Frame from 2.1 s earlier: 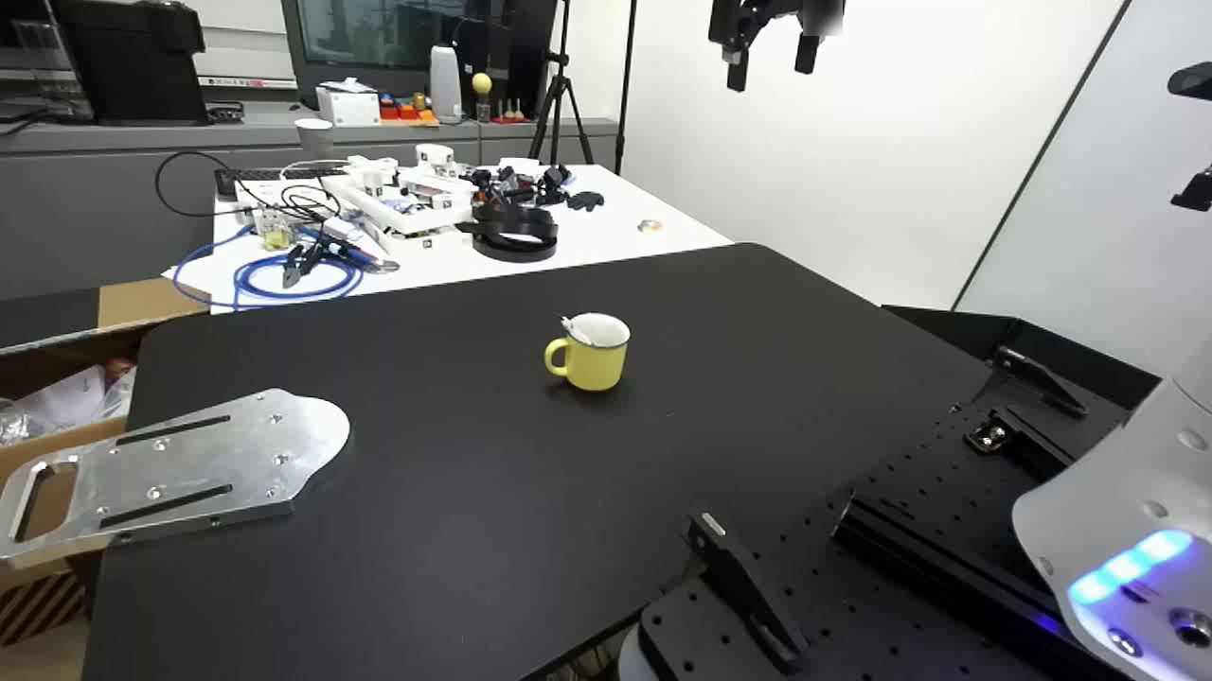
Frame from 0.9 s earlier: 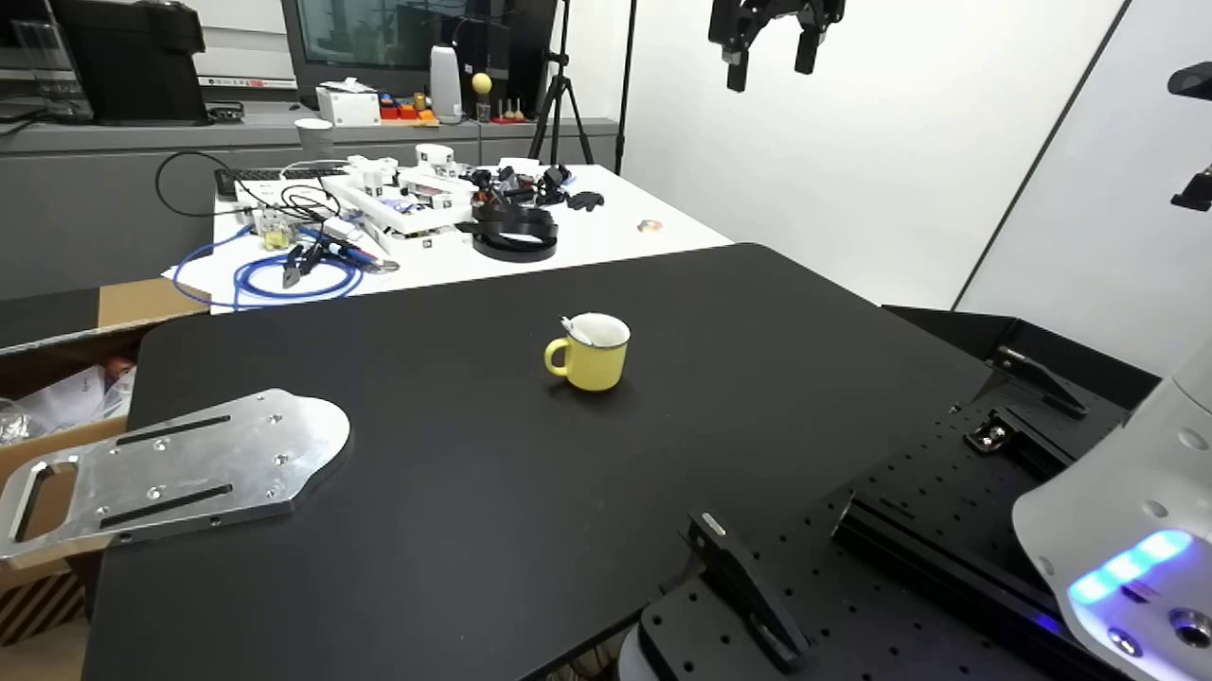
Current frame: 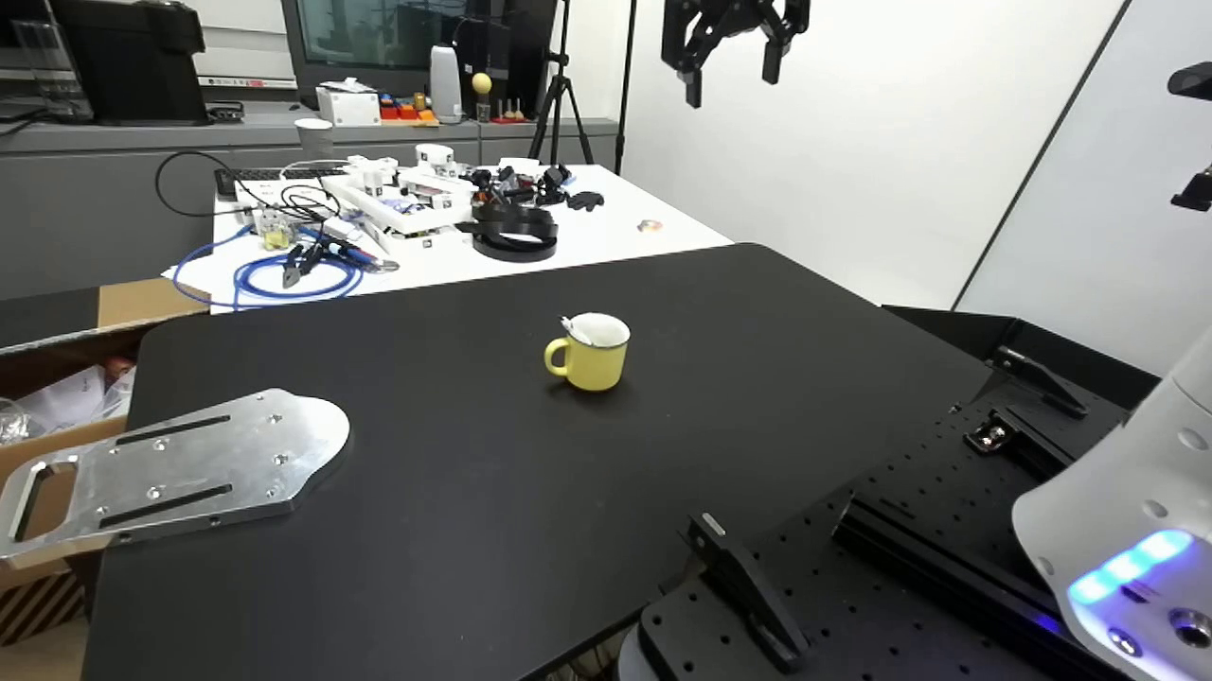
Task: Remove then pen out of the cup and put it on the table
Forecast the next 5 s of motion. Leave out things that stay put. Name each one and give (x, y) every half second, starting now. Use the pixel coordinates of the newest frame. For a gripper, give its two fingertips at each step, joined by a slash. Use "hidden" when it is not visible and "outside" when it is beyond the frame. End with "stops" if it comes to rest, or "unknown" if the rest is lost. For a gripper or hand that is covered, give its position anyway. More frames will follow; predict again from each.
gripper: (763, 79)/(694, 100) (680, 109)/(606, 126) (625, 155)/(554, 171) (616, 161)/(546, 178) (612, 169)/(544, 188) (591, 196)/(525, 218) (595, 217)/(533, 239) (582, 252)/(523, 273) (580, 273)/(523, 293) (587, 287)/(531, 307) (592, 294)/(536, 314)

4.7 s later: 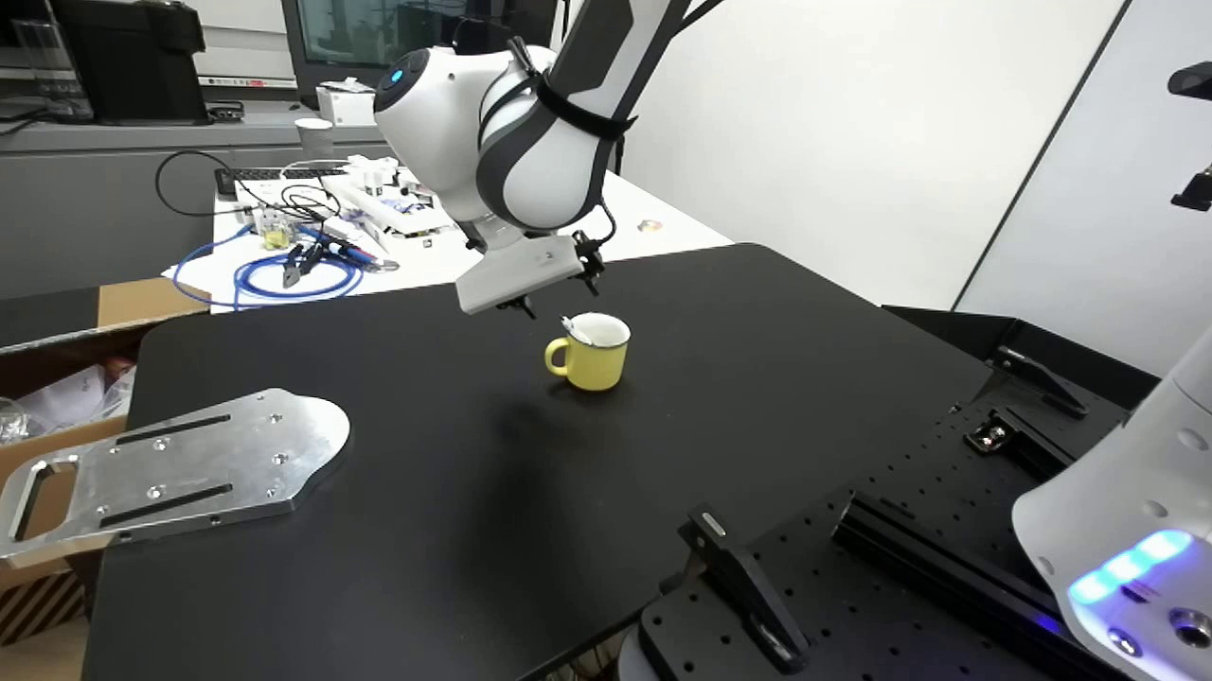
black and white pen: (585, 342) (585, 342) (585, 342) (585, 343) (587, 344) (593, 341) (582, 324) (559, 283) (538, 246) (525, 234) (505, 277)
gripper: (590, 291)/(534, 311) (595, 294)/(540, 314) (592, 300)/(555, 313) (598, 306)/(552, 322) (596, 317)/(563, 328) (583, 325)/(576, 327) (573, 308)/(565, 310) (556, 266)/(548, 268) (538, 223)/(530, 224) (526, 212)/(518, 213) (503, 258)/(494, 259)

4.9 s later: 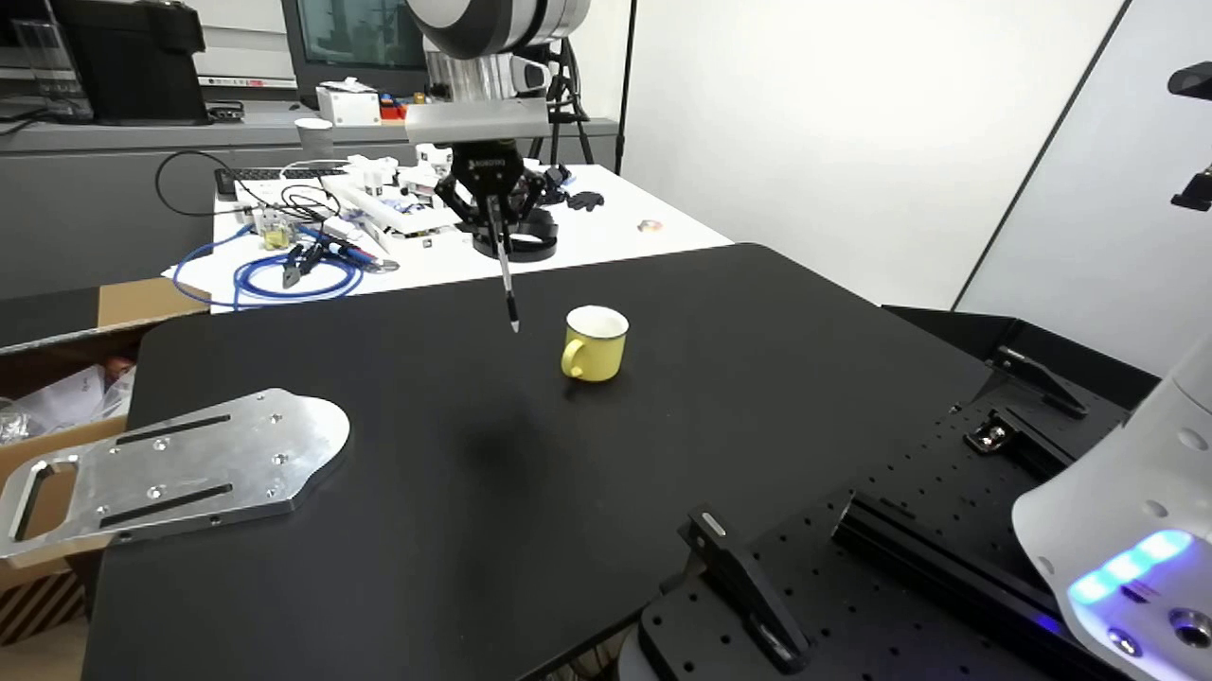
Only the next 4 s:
black and white pen: (504, 269) (516, 334) (530, 371) (534, 408) (516, 426) (501, 437) stops
gripper: (505, 249)/(497, 249) (514, 310)/(505, 311) (528, 346)/(520, 348) (530, 379)/(521, 381) (511, 398)/(502, 401) (500, 395)/(484, 399) (502, 369)/(451, 379) (498, 303)/(428, 312) (502, 287)/(432, 295)

